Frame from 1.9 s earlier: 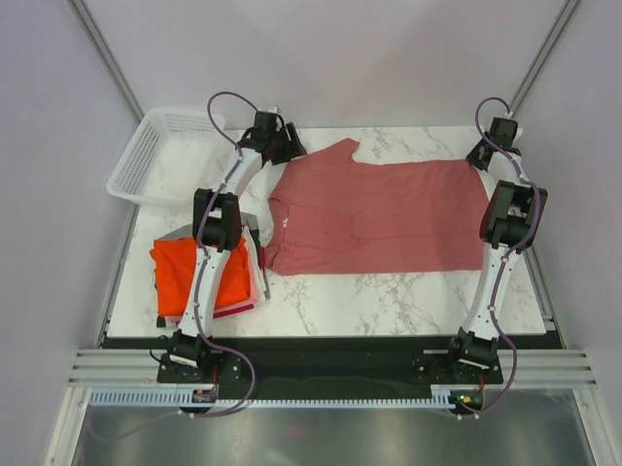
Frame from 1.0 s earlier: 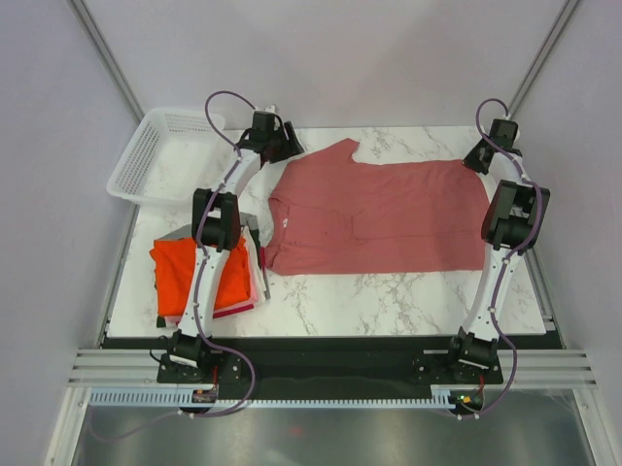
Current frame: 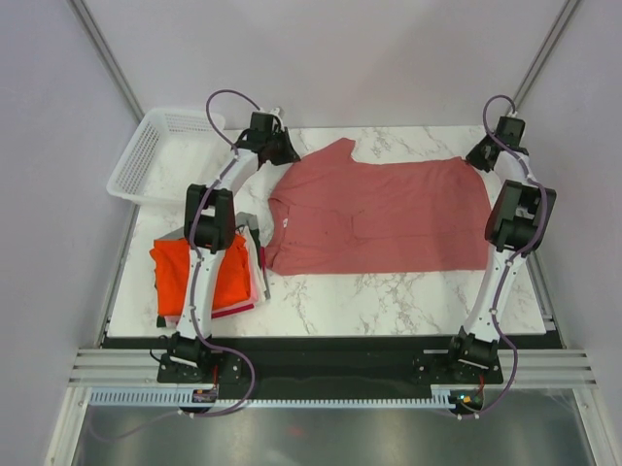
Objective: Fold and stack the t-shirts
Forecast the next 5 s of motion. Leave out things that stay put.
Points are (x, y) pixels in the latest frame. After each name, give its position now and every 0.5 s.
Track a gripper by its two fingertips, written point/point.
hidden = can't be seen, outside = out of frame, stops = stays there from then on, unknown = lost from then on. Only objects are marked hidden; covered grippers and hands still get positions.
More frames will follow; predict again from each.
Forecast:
dusty red t-shirt: (378, 215) (380, 214) (382, 218) (383, 225) (383, 230) (382, 235) stops
robot's left gripper: (300, 160)/(300, 160) (302, 155)/(302, 155) (298, 162)/(298, 162) (295, 177)/(295, 177) (293, 186)/(293, 186) (291, 201)/(291, 201) (289, 217)/(290, 217) (275, 210)/(292, 211) (293, 197)/(309, 197) (300, 191)/(313, 191) (310, 191)/(313, 191)
robot's right gripper: (469, 161)/(469, 161) (485, 161)/(485, 161) (489, 169)/(489, 169) (503, 180)/(503, 180) (505, 192)/(505, 192) (501, 208)/(501, 208) (504, 218)/(508, 229) (465, 188)/(476, 201) (365, 196)/(374, 200) (340, 194)/(349, 197) (346, 196)/(349, 197)

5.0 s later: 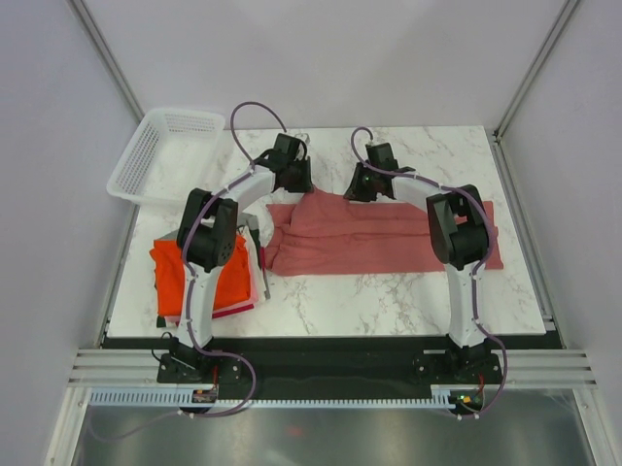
robot's left gripper: (310, 191)/(313, 191) (313, 190)/(313, 190) (309, 188)/(309, 188) (314, 215)/(314, 215) (322, 252)/(322, 252) (320, 276)/(333, 281) (293, 258)/(310, 259) (281, 243)/(295, 240) (282, 236)/(282, 236) (275, 230)/(277, 230) (286, 220)/(300, 219)
robot's right gripper: (346, 196)/(349, 197) (343, 198)/(343, 198) (344, 194)/(344, 194) (351, 218)/(351, 218) (359, 240)/(359, 240) (362, 261)/(376, 263) (362, 257)/(376, 259) (359, 249)/(372, 253) (361, 245)/(361, 245) (361, 243)/(371, 247) (401, 222)/(415, 227)

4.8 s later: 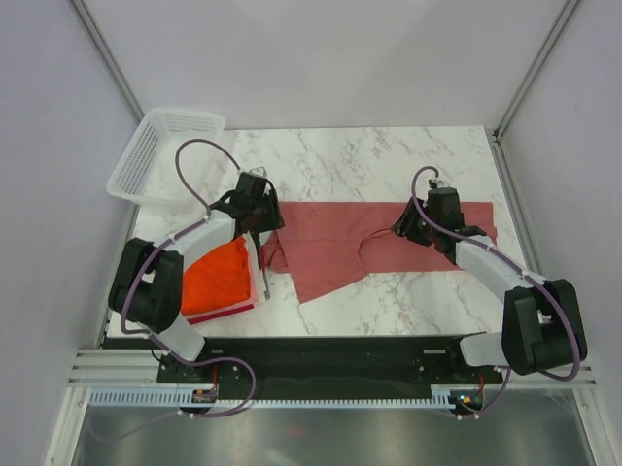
robot's left gripper: (271, 226)/(284, 224) (333, 212)/(346, 213) (329, 223)/(342, 223) (348, 216)/(360, 218) (365, 237)/(376, 239) (353, 239)/(363, 240) (349, 237)/(366, 240) (317, 226)/(346, 230) (273, 285)/(300, 286) (269, 302)/(293, 300) (274, 304)/(291, 302)
robot's right gripper: (392, 228)/(404, 233) (401, 209)/(412, 213) (406, 239)/(411, 240) (421, 230)/(427, 232) (434, 227)/(438, 230) (466, 240)/(470, 244) (475, 235)/(486, 246) (427, 221)/(442, 229) (388, 258)/(400, 261) (371, 268)/(381, 270) (362, 273)/(372, 274)

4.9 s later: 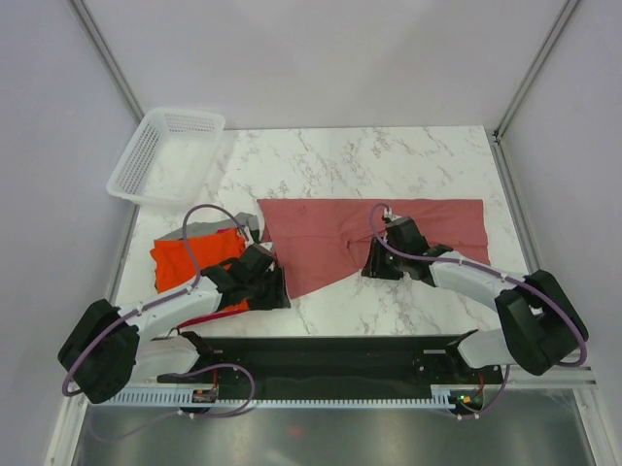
robot's left gripper: (272, 306)/(289, 305) (286, 297)/(297, 296) (293, 296)/(293, 296) (300, 278)/(300, 278) (294, 257)/(294, 257) (292, 249)/(292, 249) (292, 245)/(292, 245) (292, 241)/(292, 241) (285, 240)/(294, 239) (287, 234)/(298, 232) (292, 255)/(295, 255)
robot's right gripper: (363, 273)/(372, 274) (363, 272)/(372, 273) (363, 272)/(372, 273) (361, 270)/(371, 270) (360, 266)/(370, 266) (362, 263)/(372, 263) (363, 262)/(372, 261) (346, 260)/(349, 260) (343, 259)/(346, 259) (342, 252)/(345, 252) (346, 253)/(348, 253)

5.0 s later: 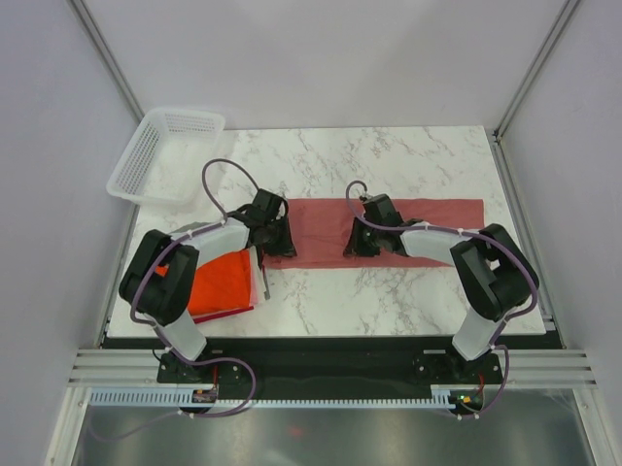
dusty red t-shirt: (373, 234) (375, 233) (375, 233) (375, 233) (375, 233) (380, 223) (408, 204) stops
robot's left gripper: (292, 254)/(295, 253) (290, 250)/(299, 249) (273, 238)/(294, 235) (266, 237)/(288, 234) (265, 240)/(287, 236) (269, 243)/(290, 240) (270, 243)/(291, 240) (271, 250)/(296, 247) stops
robot's right gripper: (346, 253)/(347, 253) (353, 245)/(360, 246) (341, 207)/(352, 206) (308, 191)/(319, 185) (306, 204)/(314, 199) (313, 195)/(313, 195) (394, 135)/(414, 142) (417, 153)/(439, 158) (413, 241)/(431, 241) (412, 256)/(430, 254) (414, 259)/(425, 257)

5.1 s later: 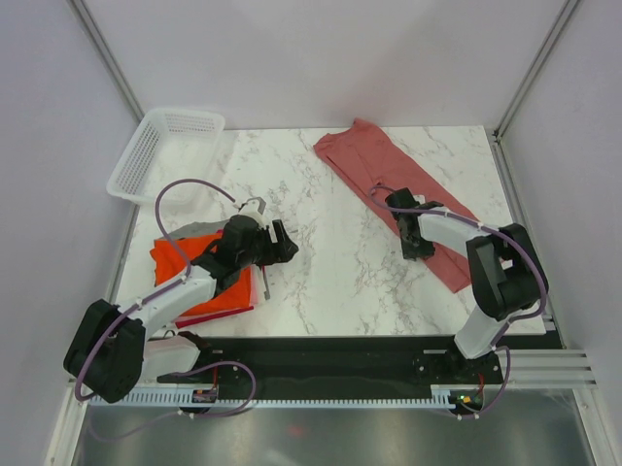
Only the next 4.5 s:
dusty red t-shirt: (410, 204) (409, 205) (387, 223) (358, 233) (354, 234) (354, 234) (354, 234) (354, 234) (354, 234) (354, 229)
robot's left gripper: (273, 249)/(297, 247) (274, 250)/(297, 248) (270, 250)/(293, 247) (261, 251)/(285, 246) (281, 259)/(304, 259) (297, 300)/(317, 302) (304, 310)/(315, 311) (305, 316)/(314, 316) (311, 317)/(311, 317) (314, 305)/(314, 305)
robot's right gripper: (416, 258)/(425, 257) (424, 258)/(424, 258) (374, 271)/(374, 271) (288, 263)/(303, 260) (350, 281)/(367, 280) (380, 315)/(395, 317) (385, 327)/(387, 328) (386, 328)/(386, 328) (387, 328)/(387, 328) (388, 305)/(388, 305)

